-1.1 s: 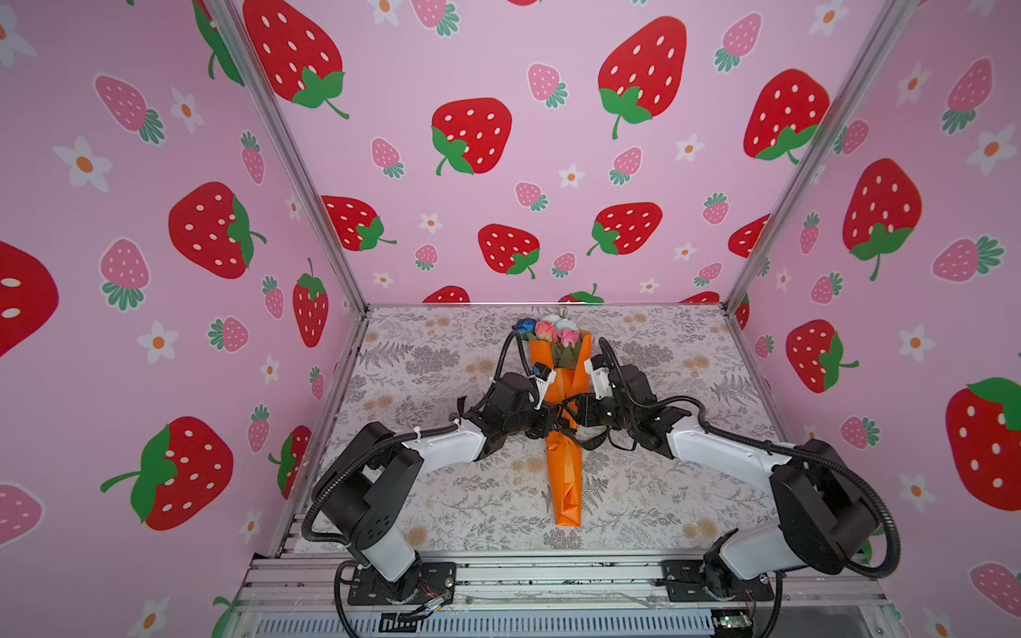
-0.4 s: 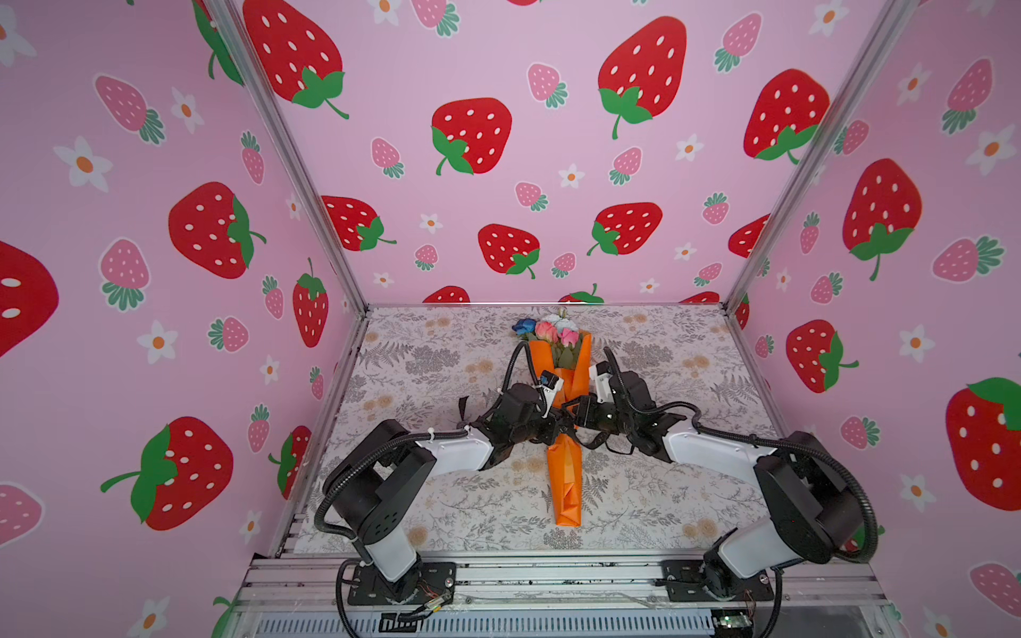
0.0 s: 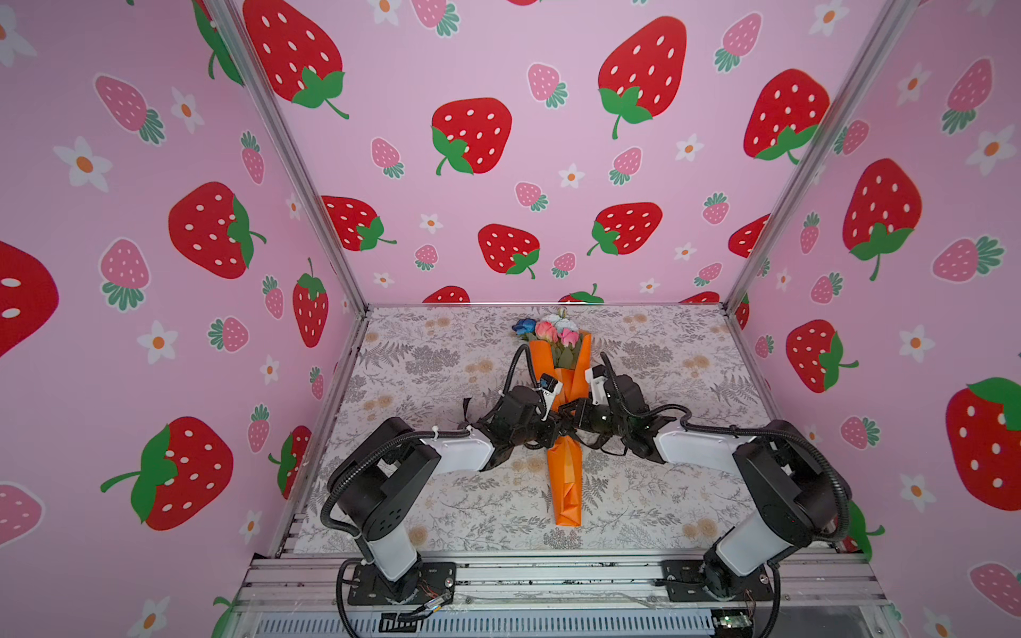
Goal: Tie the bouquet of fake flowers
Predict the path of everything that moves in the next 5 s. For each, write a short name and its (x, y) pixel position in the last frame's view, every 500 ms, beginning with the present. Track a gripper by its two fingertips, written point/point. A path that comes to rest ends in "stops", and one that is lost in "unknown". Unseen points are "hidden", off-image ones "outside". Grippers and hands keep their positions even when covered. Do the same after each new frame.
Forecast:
robot's left gripper: (563, 417)/(563, 417) (555, 413)/(567, 419) (524, 418)/(545, 426) (528, 438)/(545, 448) (541, 439)/(541, 439) (537, 442)/(537, 442) (533, 441)/(533, 441) (525, 441)/(525, 441) (518, 437)/(518, 437) stops
robot's right gripper: (557, 410)/(562, 412) (562, 411)/(562, 411) (568, 412)/(568, 412) (567, 408)/(567, 408) (568, 406)/(568, 406) (575, 397)/(575, 397) (598, 396)/(598, 396) (619, 408)/(619, 408) (627, 416)/(627, 416) stops

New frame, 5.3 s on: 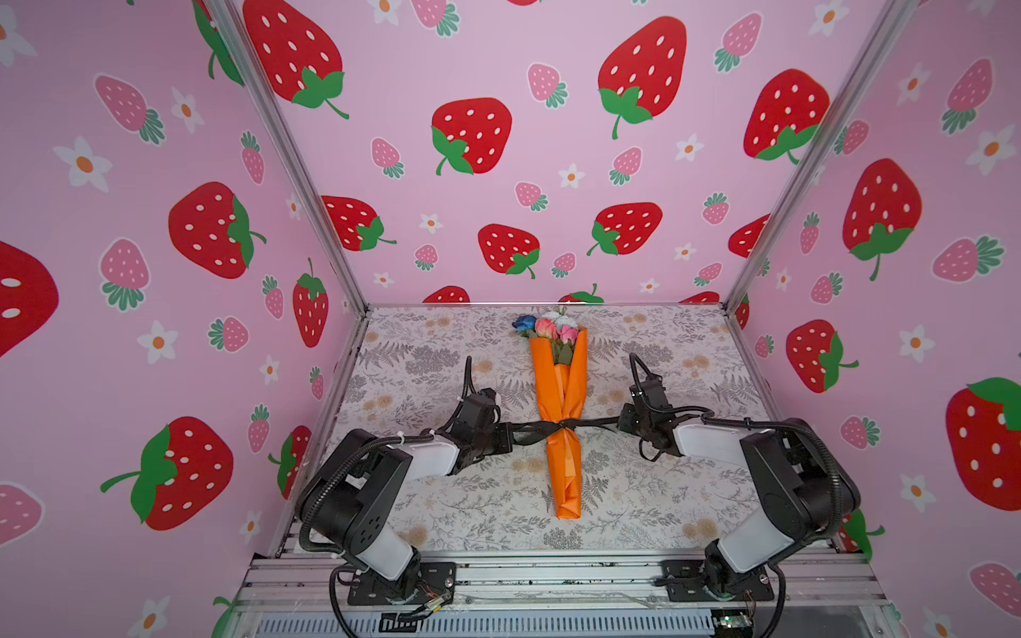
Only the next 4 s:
robot's left gripper: (510, 436)/(510, 436) (511, 433)/(515, 433) (496, 414)/(521, 411) (406, 407)/(448, 394) (380, 435)/(423, 421) (389, 425)/(429, 417) (398, 409)/(434, 403) (412, 389)/(448, 388) (413, 391)/(448, 390)
robot's right gripper: (631, 416)/(631, 416) (625, 406)/(631, 408) (621, 390)/(636, 395) (655, 381)/(693, 395) (691, 394)/(734, 413) (703, 399)/(747, 417) (697, 395)/(739, 409) (677, 388)/(717, 393) (667, 385)/(706, 386)

